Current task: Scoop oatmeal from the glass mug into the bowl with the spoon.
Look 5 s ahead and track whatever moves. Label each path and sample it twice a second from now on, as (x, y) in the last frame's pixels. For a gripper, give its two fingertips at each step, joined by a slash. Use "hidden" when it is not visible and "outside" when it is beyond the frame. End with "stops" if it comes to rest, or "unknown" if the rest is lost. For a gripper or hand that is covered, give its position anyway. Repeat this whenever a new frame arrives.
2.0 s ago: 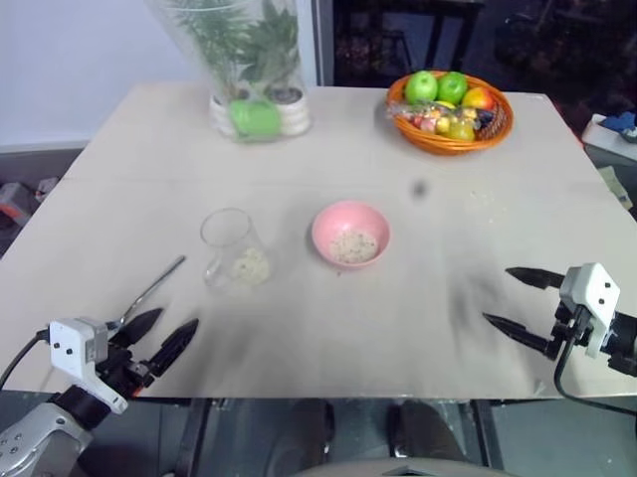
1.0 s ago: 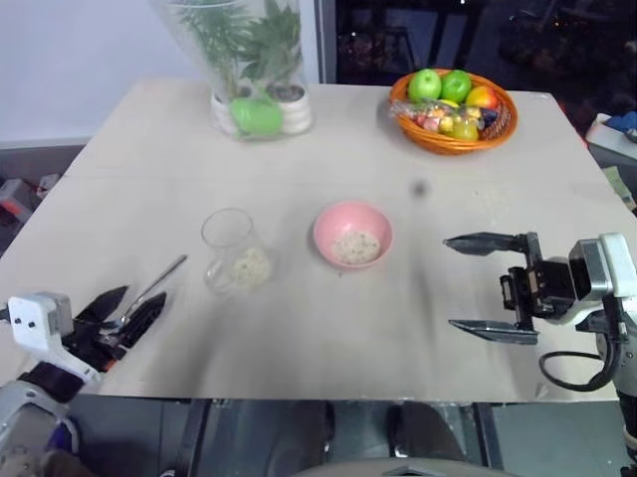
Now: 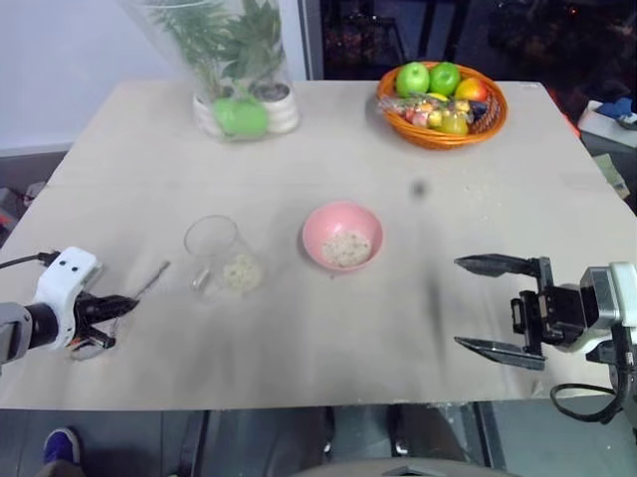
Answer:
metal spoon: (118, 313) (115, 258) (200, 179) (285, 99) (306, 84) (313, 85) (350, 92) (408, 102) (451, 127) (474, 130) (478, 126)
left gripper: (134, 299)/(138, 303) (121, 248)/(124, 252) (206, 170)/(209, 176) (291, 91)/(295, 99) (313, 76)/(317, 84) (320, 76)/(324, 84) (256, 95)/(267, 101) (144, 126)/(169, 129) (81, 198)/(113, 202) (155, 291)/(184, 294) (188, 281)/(215, 282)
right gripper: (454, 338)/(454, 260) (433, 272)/(452, 212) (379, 168)/(389, 132) (324, 64)/(325, 52) (318, 43)/(317, 36) (325, 46)/(324, 39) (364, 55)/(364, 48) (427, 68)/(428, 62) (472, 99)/(473, 93) (501, 103)/(502, 97) (504, 98)/(505, 92)

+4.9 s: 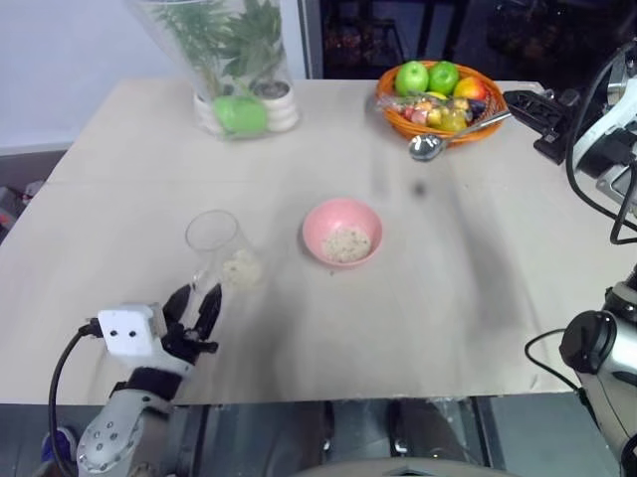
metal spoon: (478, 126) (478, 127) (474, 130) (473, 131) (385, 76) (330, 78) (313, 122) (319, 129) (333, 125) (328, 141) (338, 133)
glass mug: (225, 251) (234, 261) (232, 265) (229, 248) (254, 170) (280, 132) (290, 140) (296, 146) (304, 152) (309, 156) (308, 159)
left gripper: (189, 284)/(219, 284) (186, 270)/(200, 271) (184, 257)/(194, 260) (183, 246)/(193, 247) (208, 153)/(216, 155) (236, 108)/(244, 110) (250, 109)/(258, 112) (255, 113)/(263, 117) (262, 120)/(270, 124) (271, 123)/(278, 127) (271, 126)/(278, 130)
right gripper: (504, 98)/(505, 92) (504, 98)/(505, 92) (500, 102)/(501, 96) (500, 102)/(501, 96) (418, 40)/(418, 33) (344, 36)/(344, 29) (316, 90)/(317, 83) (330, 95)/(331, 89) (348, 88)/(350, 82) (338, 105)/(339, 99) (359, 97)/(360, 91)

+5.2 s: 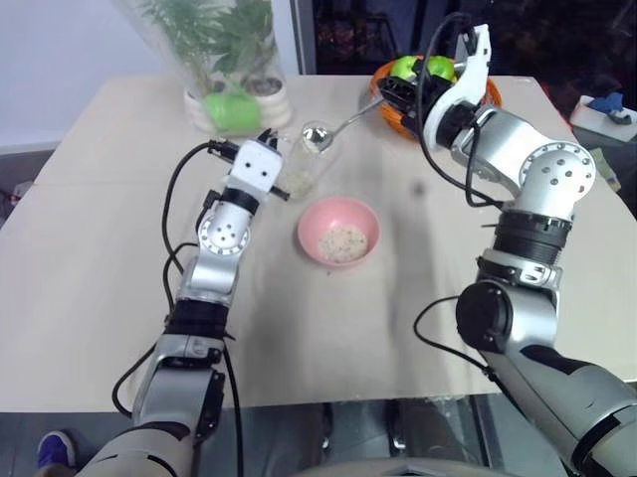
metal spoon: (348, 121) (366, 119) (383, 119) (383, 177) (361, 187) (352, 108) (308, 143) (273, 160) (218, 167) (206, 173) (210, 179)
glass mug: (307, 160) (311, 164) (315, 166) (300, 159) (291, 161) (293, 161) (296, 150) (262, 167) (213, 181) (203, 185) (204, 188)
left gripper: (270, 128)/(277, 132) (274, 131)/(281, 135) (279, 131)/(286, 135) (261, 128)/(269, 132) (251, 130)/(258, 134) (251, 132)/(259, 136) (253, 124)/(260, 127) (220, 153)/(228, 154) (171, 176)/(180, 176) (162, 183)/(170, 182) (153, 196)/(178, 192)
right gripper: (377, 85)/(379, 80) (399, 86)/(401, 80) (418, 89)/(420, 83) (402, 143)/(404, 138) (356, 164)/(359, 156) (364, 68)/(366, 62) (316, 107)/(324, 97) (331, 146)/(365, 112) (415, 241)/(443, 193) (426, 271)/(453, 215) (417, 266)/(444, 208)

